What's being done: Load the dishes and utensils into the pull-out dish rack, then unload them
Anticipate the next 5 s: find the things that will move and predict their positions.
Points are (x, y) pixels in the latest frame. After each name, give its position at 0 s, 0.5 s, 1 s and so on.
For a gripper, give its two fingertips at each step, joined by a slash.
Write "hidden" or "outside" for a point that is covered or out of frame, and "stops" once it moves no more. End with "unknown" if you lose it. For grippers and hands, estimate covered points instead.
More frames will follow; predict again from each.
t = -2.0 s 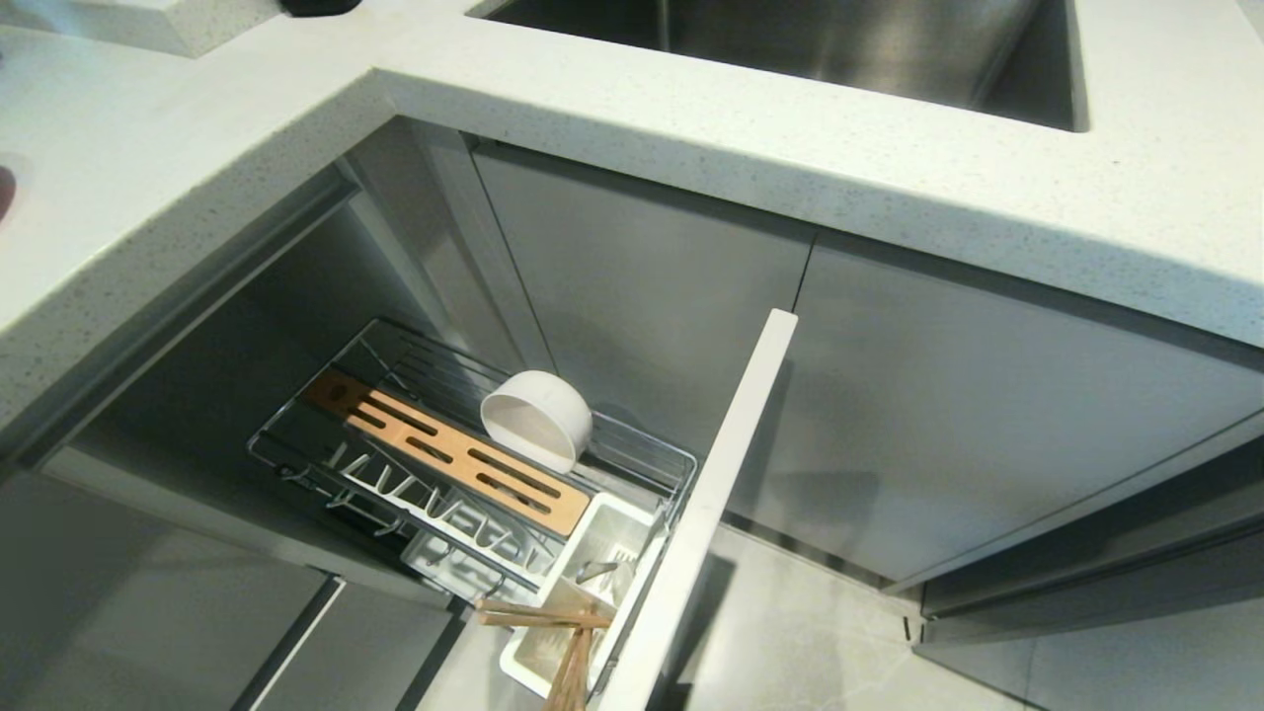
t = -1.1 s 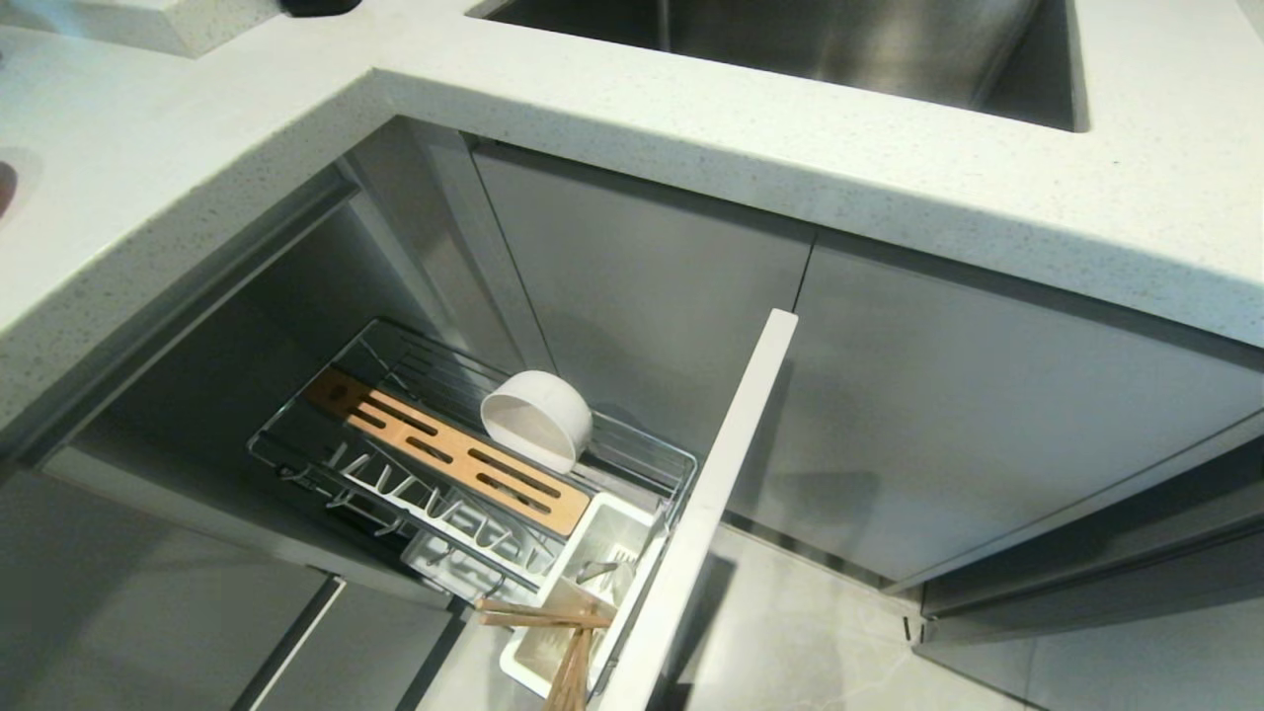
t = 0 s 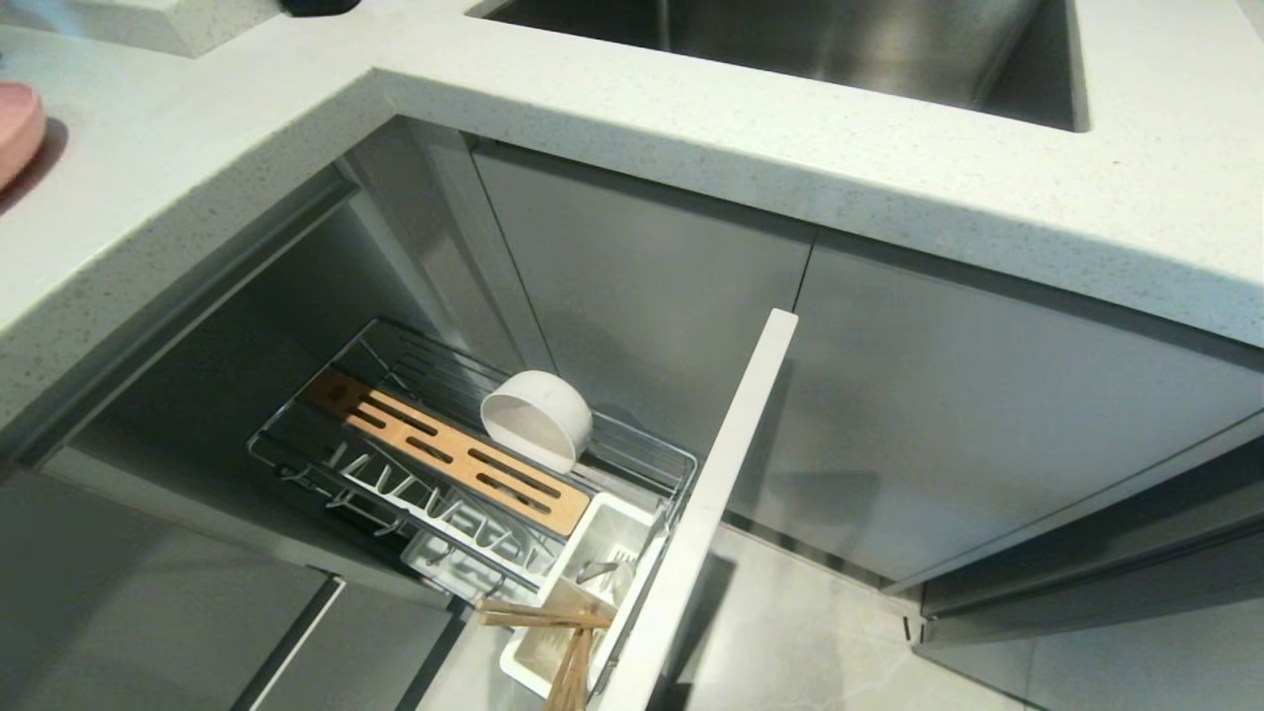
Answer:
metal fork: hidden hidden hidden (159, 223) (122, 587) (252, 598) (401, 571) (488, 563) (547, 569) (579, 567) (597, 570)
robot's left gripper: outside outside (19, 26)/(21, 24) (222, 192)/(223, 190) (101, 604)/(103, 603) (346, 590)/(348, 590) (454, 571)/(456, 571) (519, 568)/(521, 567) (561, 576)/(563, 575) (586, 577)/(588, 577) (590, 578)/(592, 578)

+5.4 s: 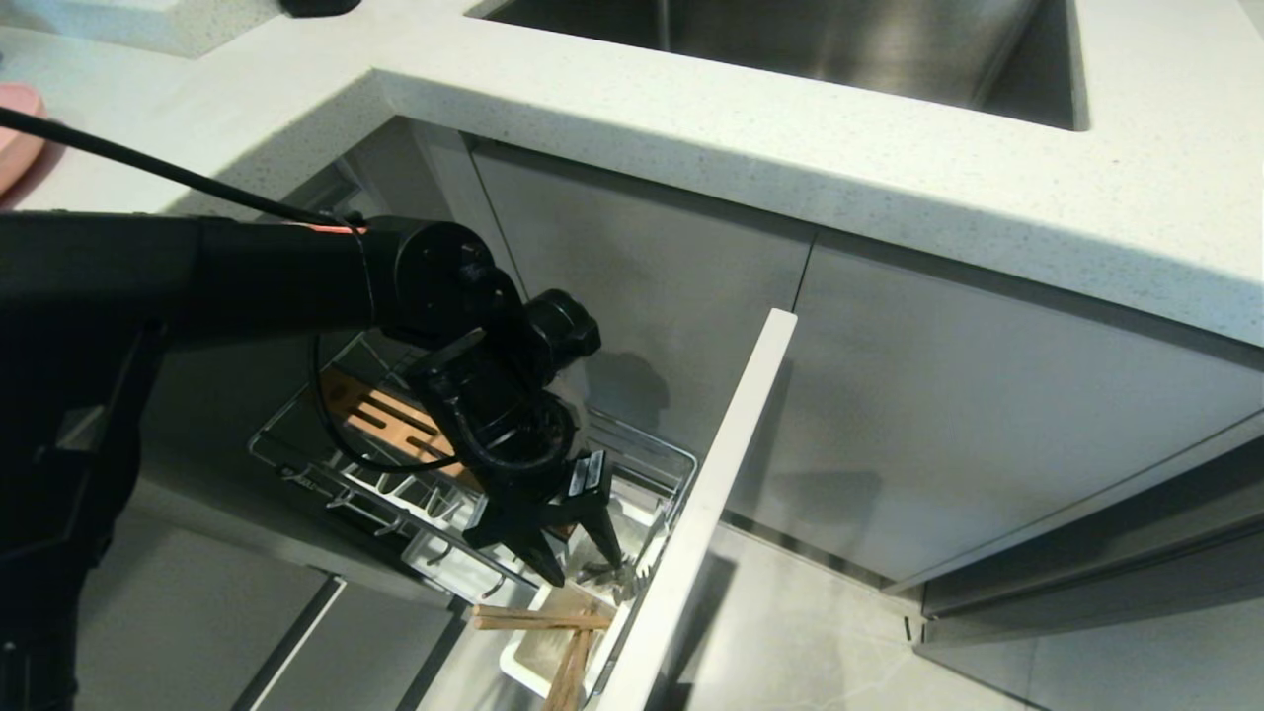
robot's left gripper: (567, 580)/(618, 567) (541, 567)/(632, 539) (500, 505)/(572, 477) (343, 358)/(344, 356) outside outside outside outside outside/(43, 110) outside/(72, 124) outside/(77, 129)

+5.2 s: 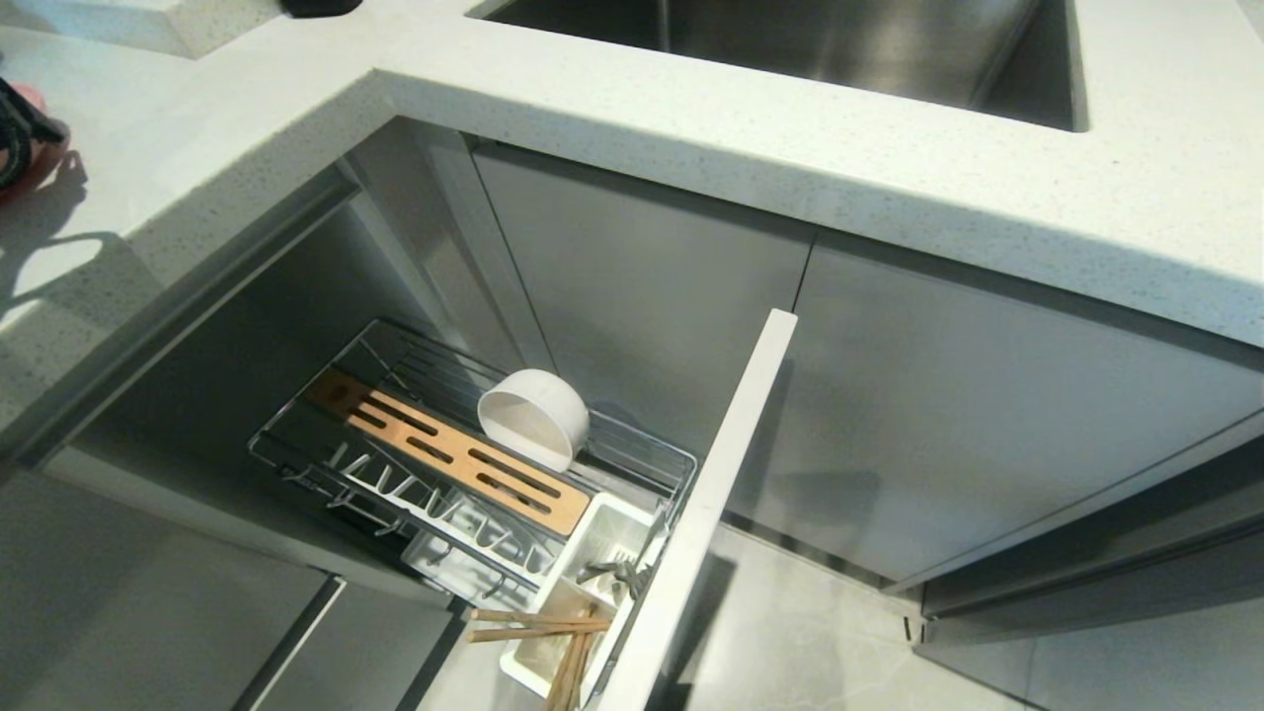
pink plate: (14, 134) hidden hidden hidden hidden hidden hidden hidden hidden (217, 211) (290, 290)
robot's left gripper: outside/(64, 135) outside/(2, 154) outside outside outside outside outside outside outside outside (278, 120)/(279, 116)

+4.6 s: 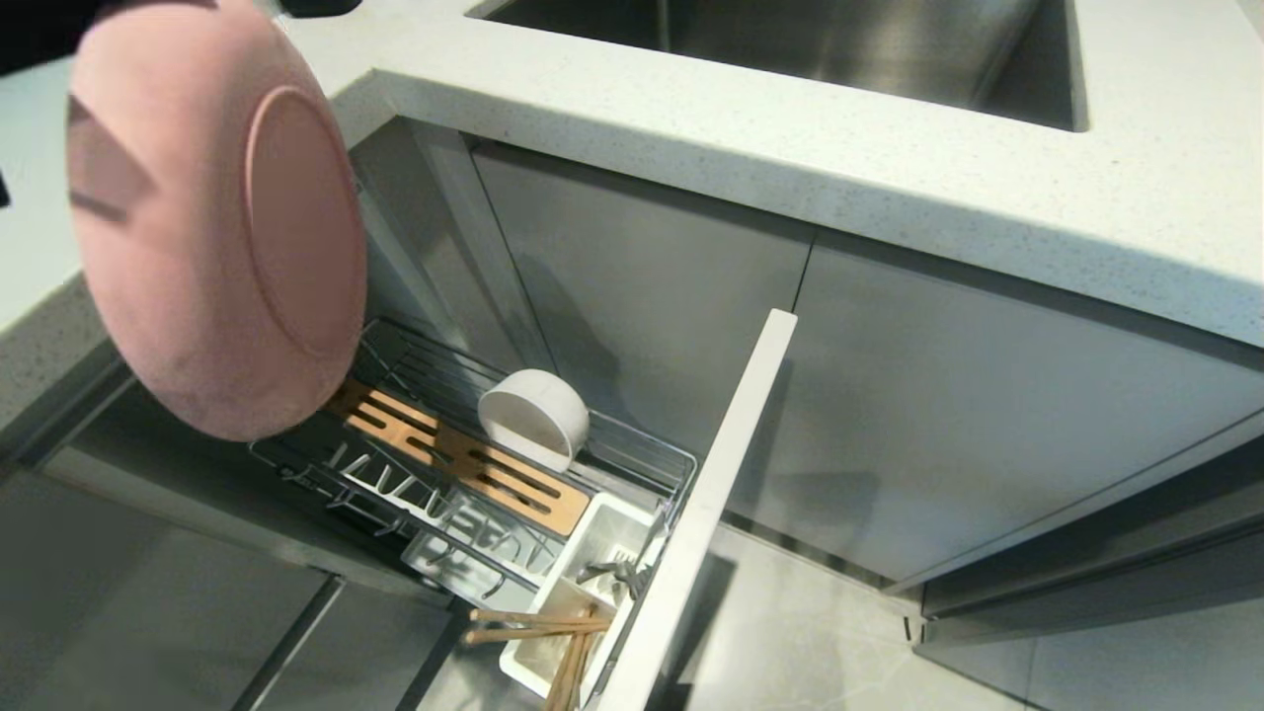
pink plate: (217, 211) (308, 310) (399, 409) (424, 455) (422, 457) (424, 459) (437, 474) (445, 486) (447, 498) stops
robot's left gripper: outside (300, 151)/(301, 147) (351, 244)/(352, 240) (369, 324)/(370, 320) (341, 319)/(341, 315) (340, 346)/(340, 342) (354, 372)/(354, 369) (363, 392)/(363, 389) (367, 421)/(367, 418) (364, 449)/(368, 407) (343, 479)/(358, 382)

